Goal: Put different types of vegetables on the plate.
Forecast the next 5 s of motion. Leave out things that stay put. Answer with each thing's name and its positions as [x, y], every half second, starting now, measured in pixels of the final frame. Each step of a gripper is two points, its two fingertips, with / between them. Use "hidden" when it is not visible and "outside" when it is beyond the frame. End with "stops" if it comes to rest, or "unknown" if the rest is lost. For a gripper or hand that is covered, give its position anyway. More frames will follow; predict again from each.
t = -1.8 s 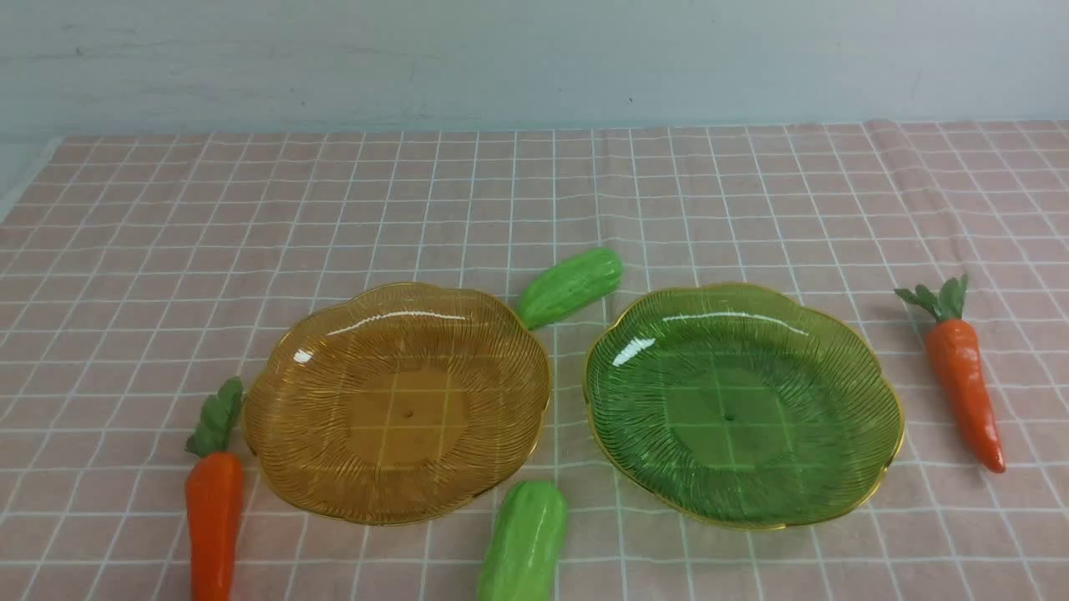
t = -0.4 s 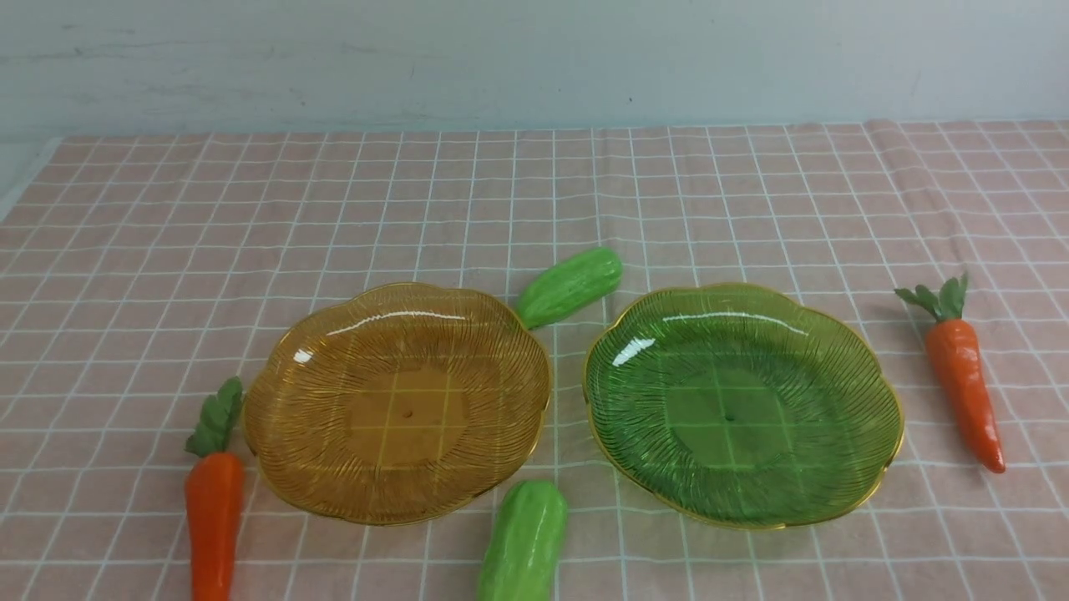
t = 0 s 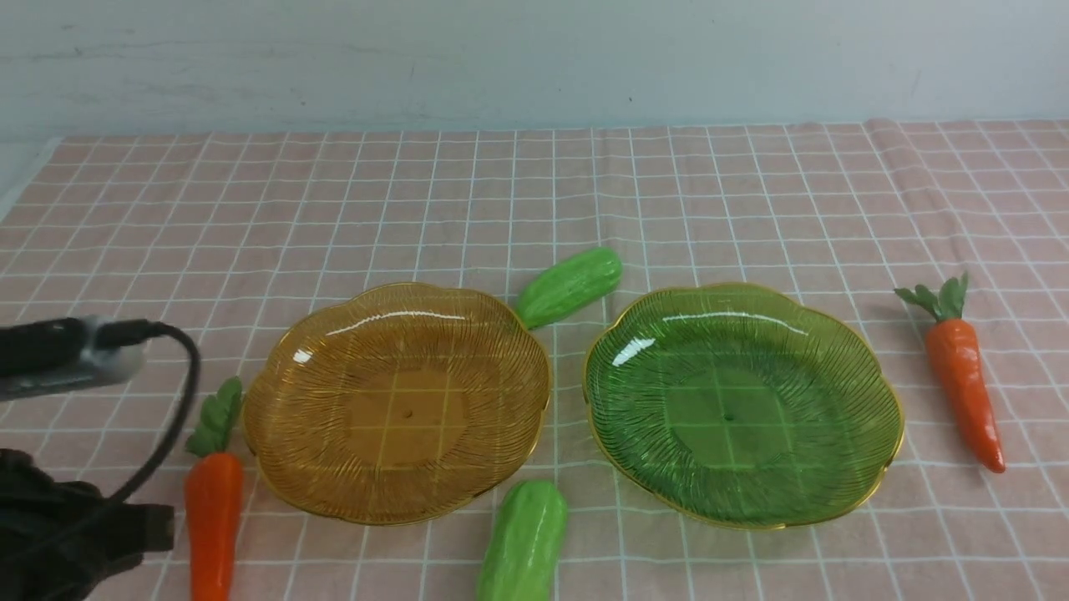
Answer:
orange carrot: [212, 498] [212, 498] [212, 498] [155, 484] [292, 285] [362, 399] [344, 404] stops
orange carrot: [960, 369] [960, 369] [960, 369] [960, 369] [960, 369] [960, 369] [970, 225] [558, 308] [422, 391] [399, 407] [399, 407]
robot's left gripper: [124, 524]/[124, 524] [195, 566]/[199, 565] [183, 580]/[251, 574] [136, 518]/[162, 514] [331, 401]/[352, 403] [332, 421]/[384, 426] [300, 322]/[304, 322] [228, 478]/[228, 478] [409, 548]/[409, 548] [485, 570]/[539, 591] outside
robot's right gripper: outside outside outside outside [971, 383]/[1039, 395] [953, 401]/[987, 405] [835, 240]/[864, 245] [478, 369]/[513, 371] [628, 267]/[655, 262] [874, 269]/[874, 269] [848, 285]/[848, 285]

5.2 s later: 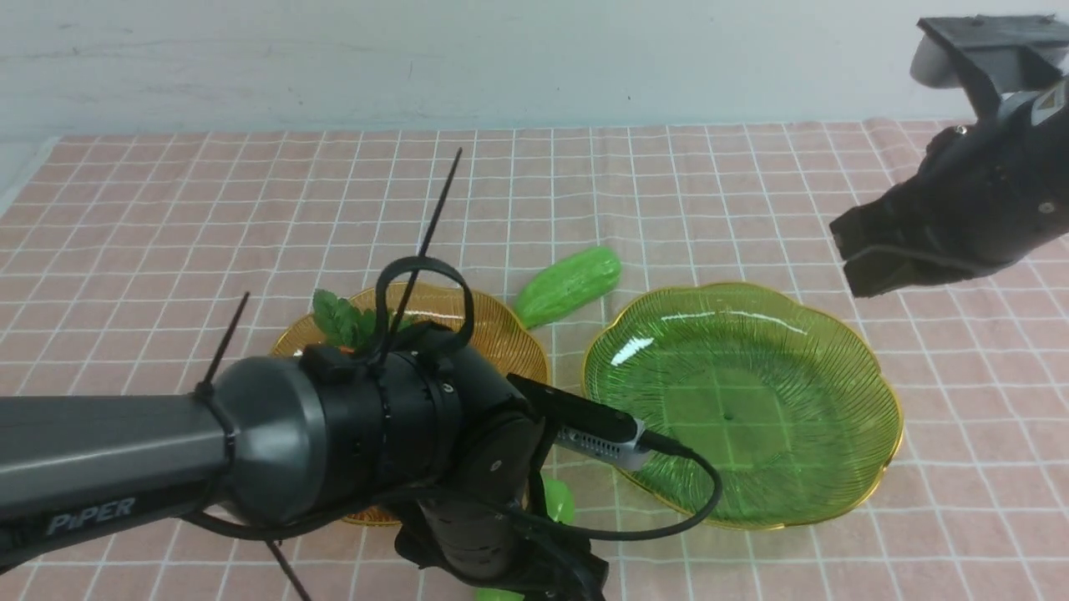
green gourd: [523, 548] [603, 528] [745, 384] [725, 421] [714, 415] stops
green gourd: [568, 287] [568, 287] hidden [568, 287] [568, 287] [570, 286] [586, 305] [624, 354] [649, 380] [660, 391] [660, 391]
robot's left gripper: outside [691, 447]/[746, 478] [599, 264]/[613, 267] [565, 234]/[582, 242] [555, 283]/[603, 315] [597, 232]/[630, 242] [632, 380]/[674, 400] [656, 323]/[666, 326] [477, 315]/[477, 315] [214, 536]/[214, 536] [34, 580]/[34, 580]
robot's right gripper: [849, 290]/[849, 290] [1001, 240]/[1001, 240] outside [1067, 223]/[1067, 223] [1067, 240]/[1067, 240] [1049, 241]/[1049, 241] [1037, 218]/[1037, 218] outside outside outside outside

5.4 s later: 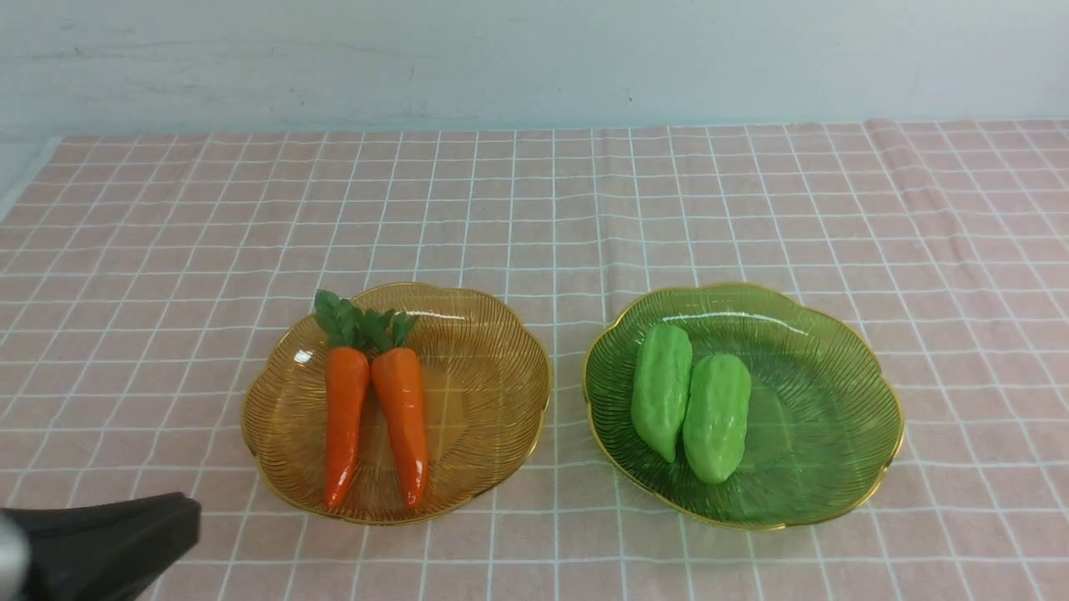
robot's left gripper: [43, 578]/[43, 578] [113, 574]/[113, 574] outside stops

